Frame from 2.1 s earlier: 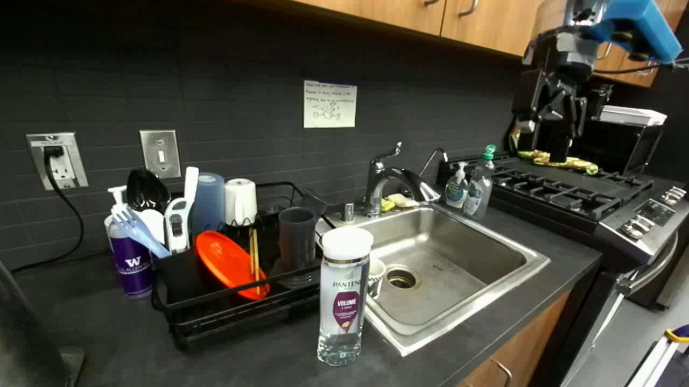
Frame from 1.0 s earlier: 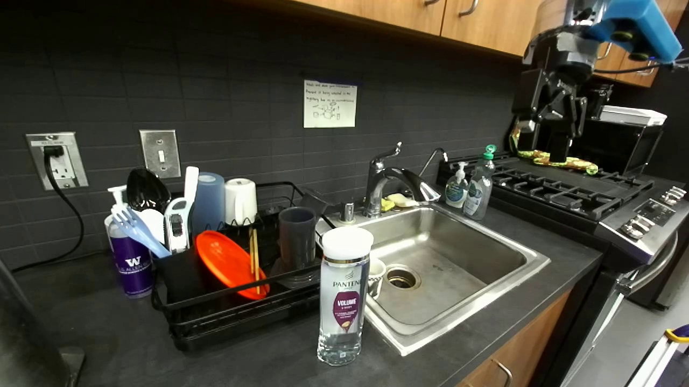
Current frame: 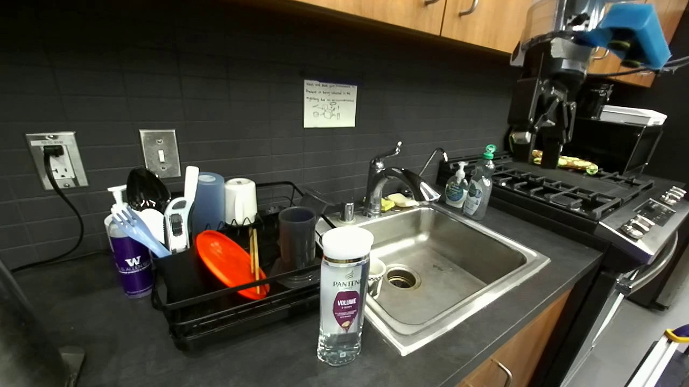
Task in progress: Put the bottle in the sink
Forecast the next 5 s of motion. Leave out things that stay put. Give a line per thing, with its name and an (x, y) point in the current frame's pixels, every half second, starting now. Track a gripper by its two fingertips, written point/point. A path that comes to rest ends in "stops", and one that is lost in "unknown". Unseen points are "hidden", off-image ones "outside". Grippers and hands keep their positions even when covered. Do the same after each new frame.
gripper: (547, 171)/(522, 165) (512, 183)/(495, 184) (488, 187)/(480, 193) (462, 195)/(457, 208) (447, 204)/(449, 222) (426, 211)/(434, 233) (394, 211)/(398, 236) (375, 214)/(376, 239) (363, 228)/(364, 257) (353, 231)/(354, 261) (353, 232)/(353, 262)

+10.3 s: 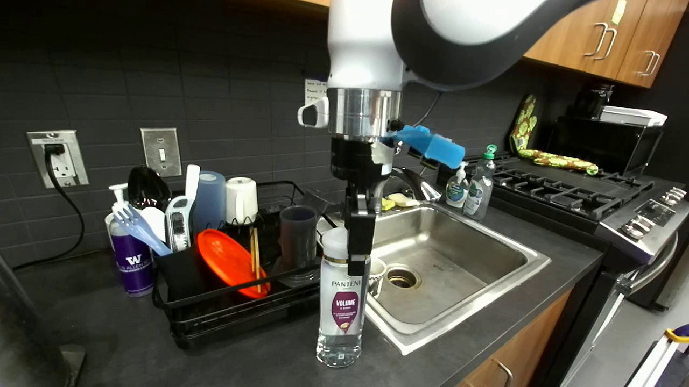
clear Pantene shampoo bottle: (342, 298) (345, 299) (368, 298) (402, 280) (446, 263) (479, 238) (502, 221) (512, 215) (516, 207) (512, 200) (508, 199)
gripper: (354, 253)/(356, 273) (356, 255)/(358, 275) (379, 253)/(384, 273) (413, 240)/(418, 259) (459, 228)/(462, 244) (494, 206)/(494, 218) (516, 191)/(512, 201) (531, 186)/(523, 194) (532, 182)/(521, 188) (528, 174)/(514, 179) (520, 174)/(506, 179)

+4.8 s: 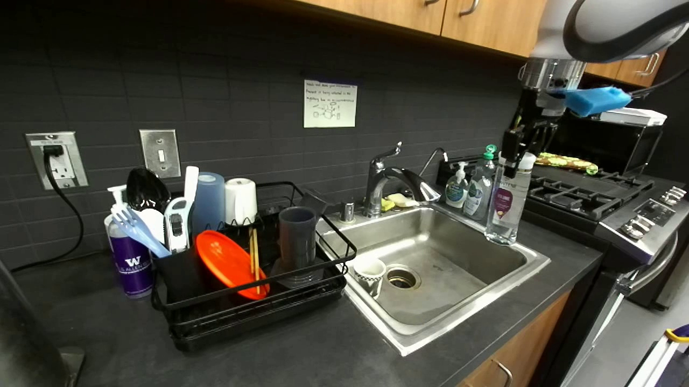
clear Pantene shampoo bottle: (509, 198) (506, 200) (506, 200) (506, 201) (497, 206) (478, 208) (466, 212) (458, 216) (453, 220) (450, 224) (450, 229)
gripper: (523, 173)/(509, 178) (519, 175)/(505, 179) (519, 175)/(505, 179) (519, 175)/(505, 179) (511, 182)/(497, 186) (488, 183)/(474, 187) (477, 191)/(464, 194) (470, 195)/(456, 197) (461, 200)/(447, 201) (460, 206)/(445, 207) (461, 210)/(446, 211)

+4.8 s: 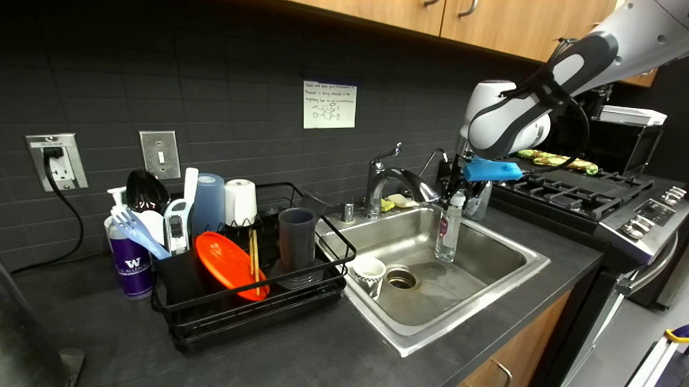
gripper: (461, 208)/(446, 209) (462, 214)/(447, 215) (463, 220)/(447, 220) (462, 220)/(446, 220) (465, 216)/(443, 216) (467, 211)/(442, 211) (472, 202)/(443, 202) (477, 197)/(449, 197) (487, 196)/(459, 198) (498, 195)/(471, 199) (507, 199)/(482, 205)

